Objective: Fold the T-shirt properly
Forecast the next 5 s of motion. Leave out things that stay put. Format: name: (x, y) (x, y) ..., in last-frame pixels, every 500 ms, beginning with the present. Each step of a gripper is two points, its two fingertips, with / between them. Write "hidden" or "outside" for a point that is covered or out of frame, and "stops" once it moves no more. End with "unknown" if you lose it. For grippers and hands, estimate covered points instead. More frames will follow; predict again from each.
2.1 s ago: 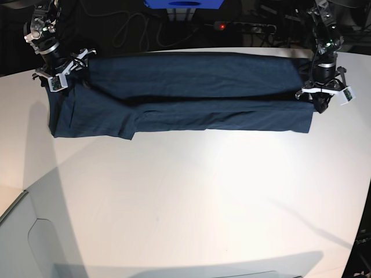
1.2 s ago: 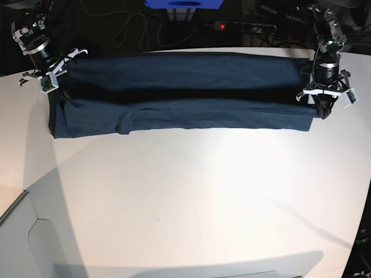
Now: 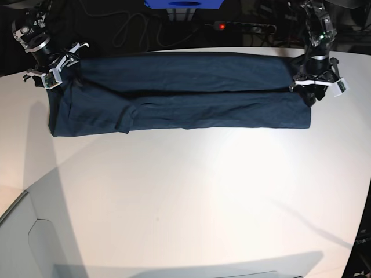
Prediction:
robot's left gripper: (326, 99)/(317, 104) (332, 101)/(324, 107) (331, 100)/(323, 105) (331, 100)/(323, 105) (332, 100)/(324, 106) (334, 102)/(326, 108) (334, 102)/(326, 107) (334, 100)/(326, 106) (339, 98)/(331, 103) (339, 98)/(331, 103) (341, 97)/(328, 105)
robot's right gripper: (75, 90)/(59, 98) (81, 119)/(64, 128) (85, 122)/(70, 131) (85, 122)/(85, 123) (94, 111)/(93, 111) (94, 83)/(93, 83) (100, 77)/(100, 77) (86, 95)/(85, 95) (77, 104)/(76, 104) (72, 107)/(62, 113) (85, 99)/(75, 104)

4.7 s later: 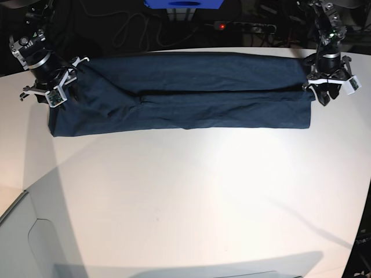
dark navy T-shirt: (175, 93) (175, 93) (175, 93) (175, 93) (175, 92) (175, 92) (172, 93) (169, 93) (158, 94) (143, 94) (137, 94)
robot's left gripper: (339, 98)/(331, 103) (337, 95)/(325, 103) (337, 107)/(323, 114) (323, 100)/(311, 107) (322, 85)/(310, 91) (321, 86)/(308, 93) (312, 89)/(309, 90) (311, 99)/(310, 99) (257, 117)/(256, 117) (180, 106)/(179, 105) (158, 105)/(157, 104)
robot's right gripper: (70, 108)/(59, 113) (86, 96)/(76, 101) stops

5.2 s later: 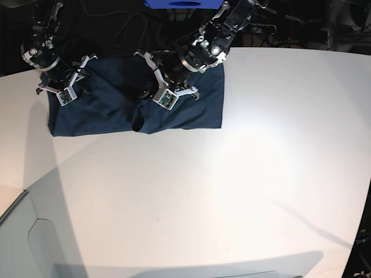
dark navy T-shirt: (136, 94) (134, 94) (134, 94) (134, 94) (134, 94) (140, 95) (152, 96) (161, 97) (170, 96) (177, 95) (180, 94)
robot's left gripper: (151, 104)/(149, 103) (151, 107)/(143, 102) (183, 117)/(167, 110) (166, 98)/(153, 89) (205, 120)/(189, 113) (282, 125)/(269, 127) (261, 111)/(248, 113) (237, 117)/(224, 117) (239, 117)/(225, 117) stops
robot's right gripper: (83, 98)/(73, 102) (83, 98)/(73, 102) (83, 100)/(73, 105) (75, 105)/(50, 113) (66, 102)/(41, 106) (74, 106)/(58, 109) (71, 110)/(69, 111) (89, 120)/(87, 121) (170, 102)/(168, 104) (189, 100)/(187, 102) (199, 97)/(197, 100)

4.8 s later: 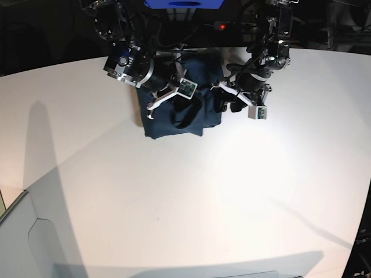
robot's left gripper: (240, 115)/(227, 116) (243, 115)/(229, 116) (284, 115)/(270, 117) (339, 105)/(328, 112) (338, 105)/(327, 112) (338, 100)/(326, 107) (337, 100)/(325, 106) (336, 95)/(324, 101) stops
robot's right gripper: (191, 100)/(190, 102) (198, 99)/(197, 102) (192, 95)/(178, 117) (148, 111)/(145, 115) (195, 72)/(195, 73) (171, 95)/(170, 95) (171, 125)/(171, 126) (136, 143)/(136, 144) (145, 150)/(144, 151) (154, 138)/(153, 138) (143, 138)/(142, 138)

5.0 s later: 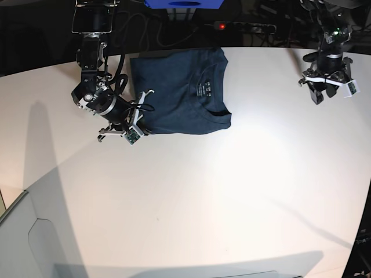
dark navy T-shirt: (180, 92) (179, 94) (179, 94) (178, 94) (178, 94) (178, 96) (164, 105) (142, 108) (137, 104) stops
robot's left gripper: (336, 97)/(324, 103) (336, 97)/(324, 103) (330, 100)/(320, 106) (256, 106)/(239, 111) (229, 103)/(218, 104) (226, 111)/(224, 111) (204, 148)/(202, 148) (138, 152)/(137, 150) (140, 161)/(137, 148) (198, 207)/(188, 195) (310, 143)/(298, 141)
robot's right gripper: (143, 138)/(142, 138) (132, 143)/(132, 144) (138, 114)/(137, 115) (117, 112)/(117, 112) (111, 106)/(110, 107) (110, 102)/(110, 103) (68, 103)/(67, 104) (45, 93)/(44, 94) (47, 90)/(46, 91) (82, 96)/(81, 96) (132, 84)/(131, 85)

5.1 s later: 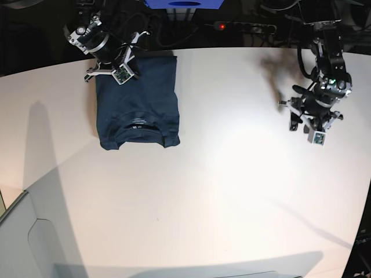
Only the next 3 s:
robot's left gripper: (311, 136)/(299, 135) (307, 128)/(294, 126) (305, 118)/(292, 115) (326, 93)/(315, 93) (317, 42)/(317, 42) (281, 5)/(281, 5) outside
robot's right gripper: (130, 83)/(129, 83) (108, 96)/(107, 96) (93, 87)/(92, 88) (84, 86)/(83, 87) (82, 30)/(81, 30) (98, 7)/(97, 7) (105, 1)/(104, 1)

